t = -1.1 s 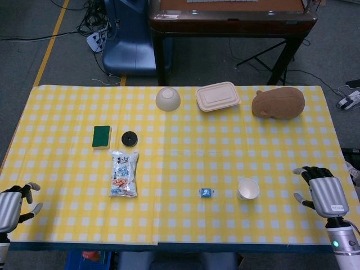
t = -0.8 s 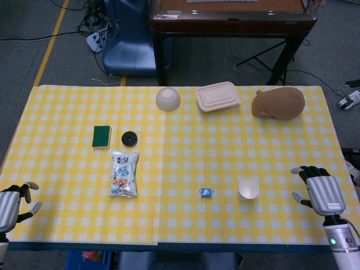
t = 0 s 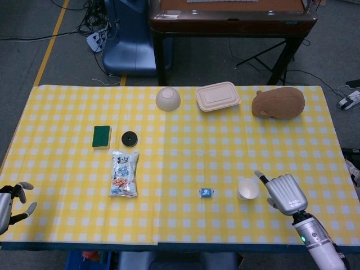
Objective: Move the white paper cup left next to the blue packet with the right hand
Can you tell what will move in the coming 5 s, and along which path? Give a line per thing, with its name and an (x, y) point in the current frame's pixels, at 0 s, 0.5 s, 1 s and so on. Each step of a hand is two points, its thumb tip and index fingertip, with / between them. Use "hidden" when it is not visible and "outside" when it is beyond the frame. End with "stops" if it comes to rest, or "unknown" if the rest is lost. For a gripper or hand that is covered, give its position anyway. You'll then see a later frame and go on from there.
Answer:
white paper cup: (248, 189) (248, 189) (248, 189) (248, 189) (245, 186) (241, 176) (231, 172) (229, 172) (235, 167) (234, 163) (233, 162)
left robot hand: (35, 203)/(33, 188) (32, 202)/(29, 187) (30, 202)/(26, 187) (29, 202)/(25, 187) (30, 203)/(26, 187) (31, 203)/(27, 188) (30, 203)/(27, 187) (29, 203)/(25, 186) (29, 203)/(25, 185) (26, 203)/(23, 185) (24, 202)/(19, 184)
right robot hand: (268, 200)/(255, 172) (256, 199)/(241, 173) (247, 198)/(233, 177) (247, 197)/(236, 182) (247, 195)/(241, 180) (244, 184)/(243, 170) (235, 178)/(234, 164) (233, 177)/(228, 159) (239, 176)/(231, 147) (243, 173)/(233, 152) (236, 171)/(226, 152)

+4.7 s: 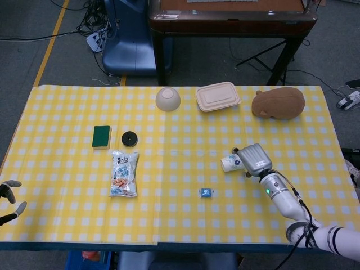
white paper cup: (233, 163) (232, 161) (230, 160) (225, 161) (212, 169) (205, 183) (201, 192) (199, 193) (202, 193) (206, 192) (206, 192)
right robot hand: (244, 172)/(233, 152) (231, 170)/(221, 152) (227, 169)/(219, 152) (222, 170)/(216, 154) (211, 178)/(205, 160) (205, 193)/(198, 174) (202, 200)/(194, 183) (200, 201)/(192, 184) (202, 201)/(189, 180) (211, 204)/(196, 178) (222, 196)/(209, 174)

